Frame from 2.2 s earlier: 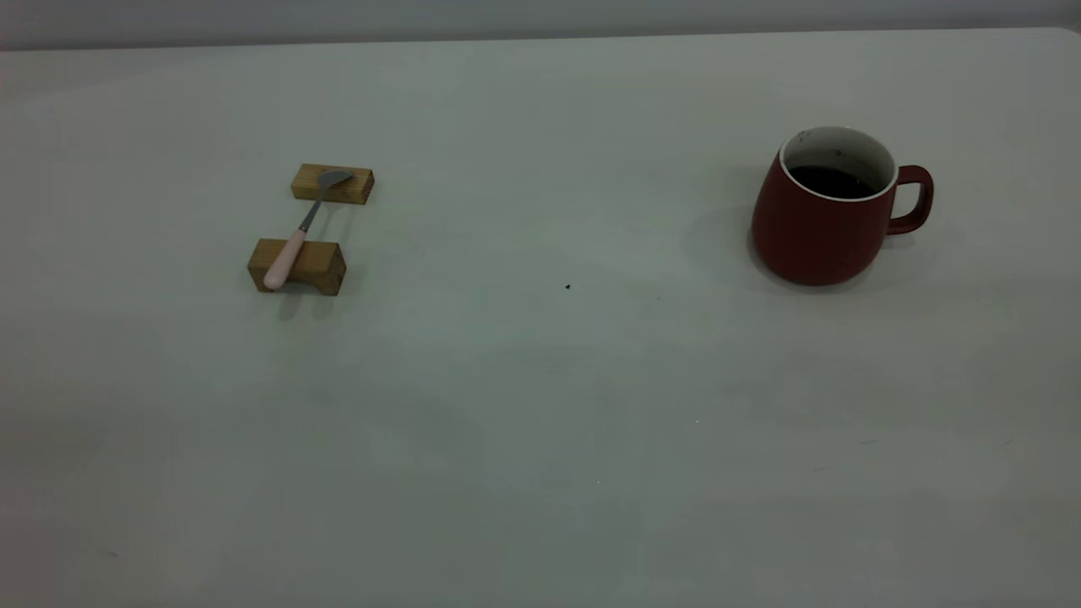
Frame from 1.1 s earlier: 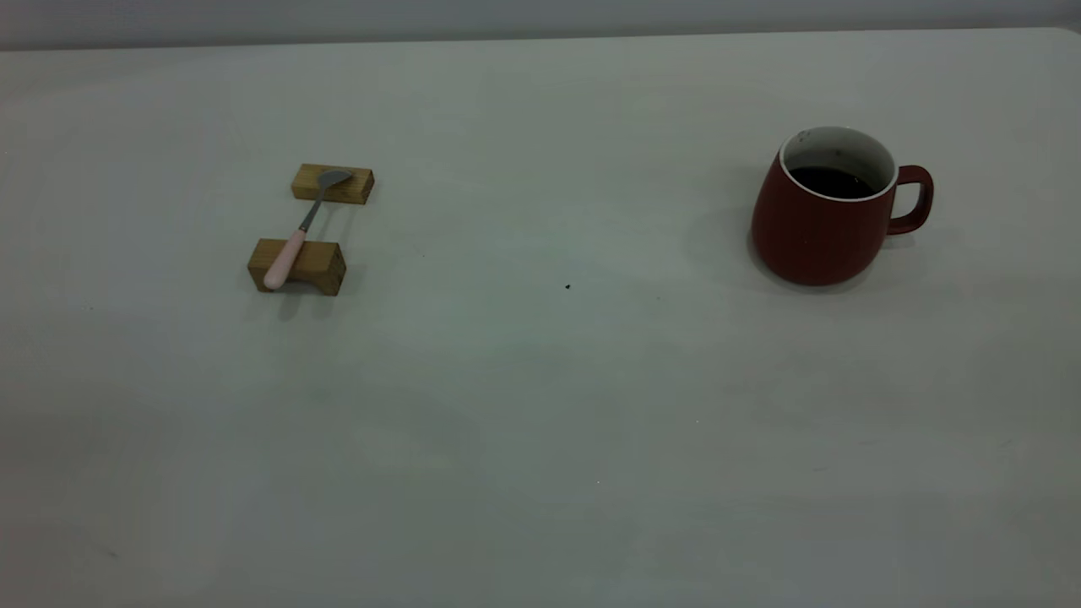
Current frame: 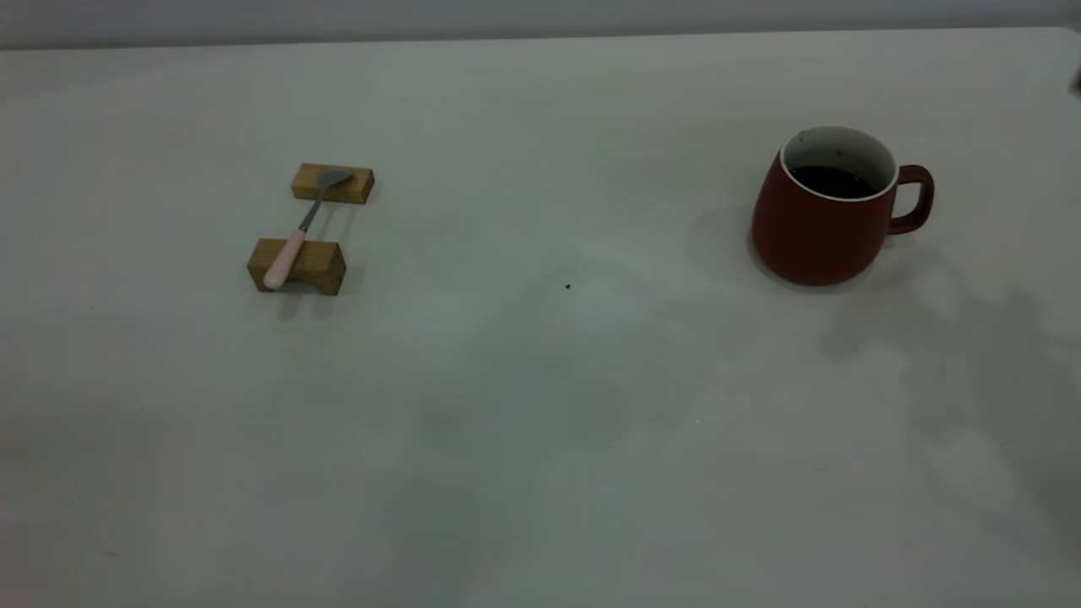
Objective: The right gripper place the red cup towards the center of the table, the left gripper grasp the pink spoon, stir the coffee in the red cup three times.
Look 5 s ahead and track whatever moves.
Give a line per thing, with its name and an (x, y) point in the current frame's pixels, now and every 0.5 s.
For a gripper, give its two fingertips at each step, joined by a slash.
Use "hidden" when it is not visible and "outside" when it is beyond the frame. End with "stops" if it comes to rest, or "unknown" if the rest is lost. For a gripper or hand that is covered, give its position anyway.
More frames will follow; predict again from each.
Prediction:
red cup: (831, 206) (831, 206) (831, 205) (821, 207) (716, 226) (606, 239) (584, 241) stops
robot's right gripper: outside (963, 183)/(972, 124) (930, 220)/(921, 161) (903, 234)/(894, 175) (785, 251)/(779, 190) (648, 263)/(659, 201) (651, 164)/(685, 115) outside outside outside outside

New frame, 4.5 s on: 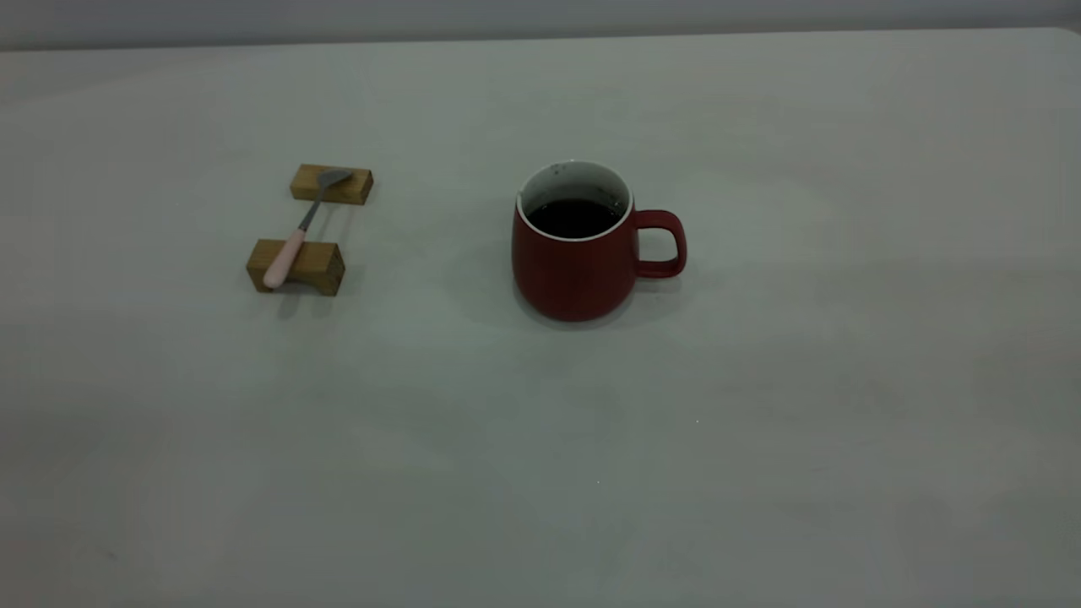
pink-handled spoon: (302, 231) (302, 231) (302, 231) (302, 231) (302, 231) (302, 231) (302, 231) (303, 230) (345, 193) (476, 95) (517, 119)
robot's left gripper: outside outside outside outside outside (163, 197)/(245, 199) (214, 253)/(288, 257) (243, 279)/(300, 283) (288, 264)/(309, 261) outside outside

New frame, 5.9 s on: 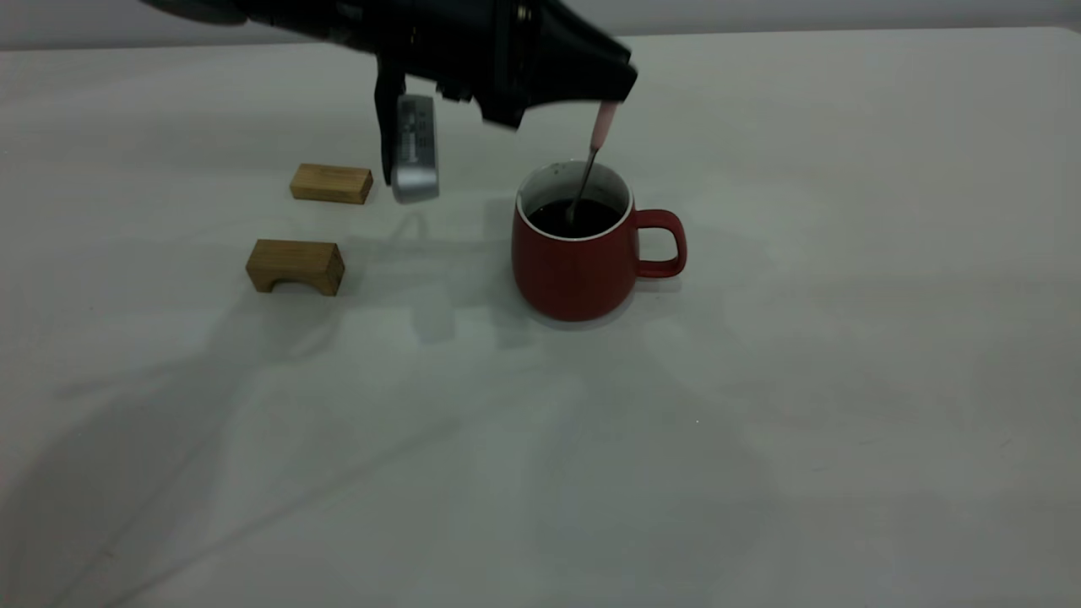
pink-handled spoon: (589, 162) (581, 175) (576, 186) (586, 191) (594, 191) (592, 176) (569, 185) (564, 204) (593, 200) (606, 208) (605, 213)
robot's left gripper: (631, 85)/(626, 71) (645, 131)/(641, 120) (632, 130)/(631, 113) (607, 133)/(606, 116) (610, 139)/(610, 124) (625, 119)/(627, 103) (606, 127)/(608, 106) (592, 157)/(593, 140) (585, 149)/(590, 110) outside outside

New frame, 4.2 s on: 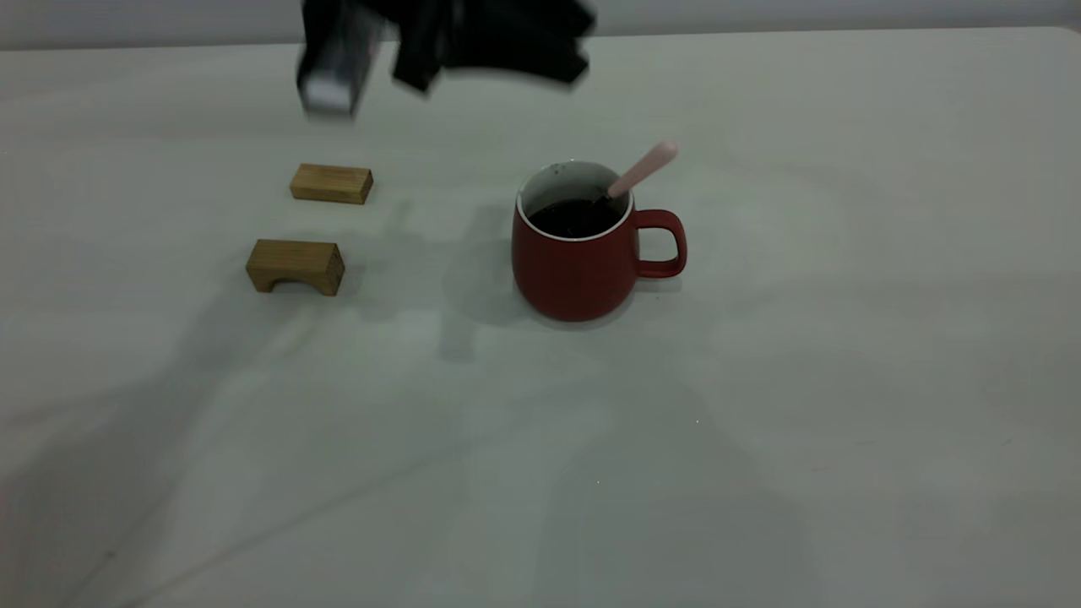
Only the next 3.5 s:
robot's left gripper: (582, 76)/(591, 29) outside outside outside outside outside outside outside

